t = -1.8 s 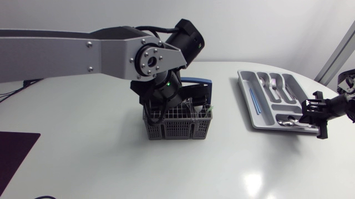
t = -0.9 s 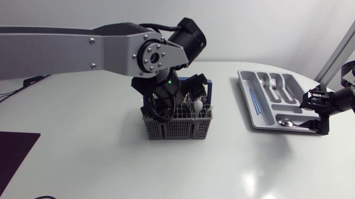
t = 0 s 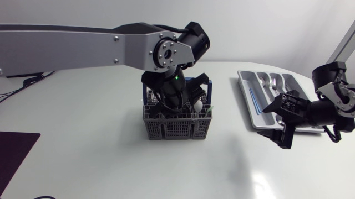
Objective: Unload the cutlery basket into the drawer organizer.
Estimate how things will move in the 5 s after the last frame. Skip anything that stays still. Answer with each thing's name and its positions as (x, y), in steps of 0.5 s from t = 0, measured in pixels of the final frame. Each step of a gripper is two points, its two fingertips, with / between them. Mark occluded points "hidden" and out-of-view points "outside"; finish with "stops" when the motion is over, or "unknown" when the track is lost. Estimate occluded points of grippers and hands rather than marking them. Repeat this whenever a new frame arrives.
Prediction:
metal spoon: (189, 112) (189, 112) (189, 112) (189, 112) (187, 112) (186, 109) (184, 104) (181, 99) (177, 92) (187, 94) (193, 96)
robot's left gripper: (178, 117)/(192, 108) (181, 112)/(188, 107) (185, 112)/(189, 109) (186, 110)/(187, 109) (186, 110)/(186, 110) (184, 107)/(185, 107) (183, 103)/(183, 102) (181, 95)/(181, 95) (177, 89)/(178, 89) (186, 88)/(186, 88) (190, 90)/(191, 89)
robot's right gripper: (257, 135)/(263, 113) (241, 140)/(248, 117) (237, 143)/(244, 119) (236, 144)/(243, 121) (234, 145)/(241, 122) (232, 145)/(239, 121) (230, 144)/(237, 119) (227, 137)/(236, 111) (218, 135)/(228, 109) (199, 122)/(211, 99) (188, 112)/(199, 96)

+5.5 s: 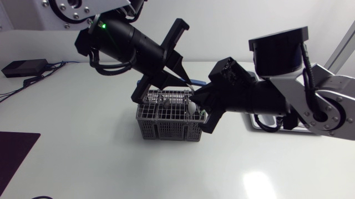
metal spoon: (195, 97) (200, 96) (215, 96) (246, 100) (275, 105) (296, 111) (297, 118) (294, 122) stops
robot's left gripper: (190, 90)/(191, 89) (188, 91)/(194, 83) (173, 80)/(186, 56) (149, 100)/(174, 82) (149, 107)/(177, 98) (148, 106)/(175, 101) (150, 104)/(178, 103) (151, 103)/(178, 104) (152, 101)/(179, 106) (151, 100)/(176, 105) (155, 107)/(179, 105)
robot's right gripper: (190, 99)/(192, 96) (190, 98)/(190, 98) (210, 100)/(210, 100) (240, 107)/(240, 107) (263, 117)/(263, 117) (291, 113)/(291, 113) (298, 118)/(298, 118) (301, 129)/(302, 119) (304, 134)/(306, 112) (296, 133)/(298, 108) (280, 137)/(284, 113)

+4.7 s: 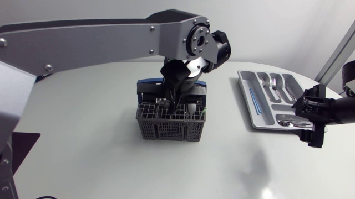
robot's left gripper: (151, 103)/(176, 105) (157, 108)/(180, 105) (156, 107)/(173, 103) (157, 104)/(166, 101) (158, 104)/(164, 102) (160, 107)/(163, 106) (159, 107)/(159, 107) (160, 107)/(163, 107) (160, 107)/(170, 104) (152, 103)/(167, 99) (137, 105)/(160, 100)
robot's right gripper: (288, 134)/(291, 109) (277, 138)/(281, 114) (271, 144)/(274, 119) (271, 144)/(274, 119) (271, 145)/(274, 120) (271, 145)/(274, 120) (271, 147)/(274, 122) (266, 144)/(271, 119) (251, 140)/(258, 114) (224, 125)/(236, 102) (193, 120)/(208, 101)

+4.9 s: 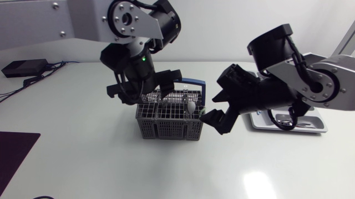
robot's left gripper: (140, 105)/(162, 101) (124, 104)/(150, 100) (117, 103)/(145, 100) (116, 102)/(141, 106) (116, 105)/(138, 115) (118, 106)/(138, 119) (119, 109)/(138, 124) (119, 111)/(137, 126) stops
robot's right gripper: (199, 122)/(213, 102) (174, 112)/(192, 96) (169, 109)/(189, 97) (162, 111)/(185, 105) (153, 102)/(177, 104) (153, 99)/(176, 107) (155, 101)/(174, 108) (160, 100)/(169, 104) (164, 103)/(165, 104) (165, 104)/(165, 104) (161, 101)/(162, 101)

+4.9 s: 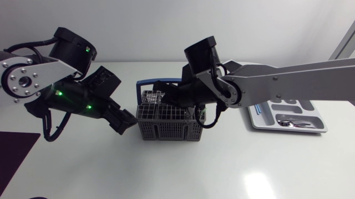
metal spoon: (164, 108) (161, 104) (162, 97) (201, 101) (239, 105) (268, 111) (282, 117) (291, 123) stops
robot's left gripper: (119, 111)/(137, 127) (119, 112)/(137, 128) (120, 112)/(138, 129) (118, 116)/(137, 134) (126, 123)/(149, 138) (137, 123)/(162, 135) (138, 123)/(162, 135) (140, 124)/(164, 139) (143, 129)/(168, 145) (146, 134)/(169, 151) (144, 134)/(168, 151)
robot's right gripper: (162, 101)/(162, 101) (160, 97)/(160, 97) (162, 87)/(162, 87) (177, 82)/(177, 82) (230, 99)/(230, 99) (275, 110)/(275, 110) (301, 117)/(301, 117) (302, 119)/(302, 119) (279, 128)/(298, 123) (244, 119)/(268, 118) (219, 98)/(245, 106)

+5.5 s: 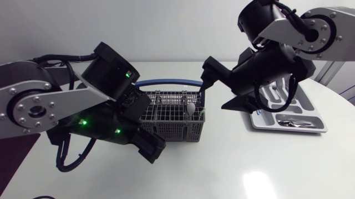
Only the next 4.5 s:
light green plastic utensil: (199, 118) (199, 118) (199, 118) (199, 118) (199, 118) (199, 118) (199, 117) (203, 108) (217, 99) (248, 93)
robot's left gripper: (142, 135)/(164, 153) (143, 135)/(165, 155) (147, 135)/(167, 155) (148, 136)/(168, 156) stops
robot's right gripper: (198, 92)/(223, 109) (195, 96)/(216, 115) (197, 102)/(213, 117) (199, 107)/(209, 116) (202, 110)/(207, 115) (203, 111)/(204, 112) (203, 110)/(203, 110) (208, 101)/(208, 101) (219, 87)/(219, 87) (263, 87)/(263, 87)

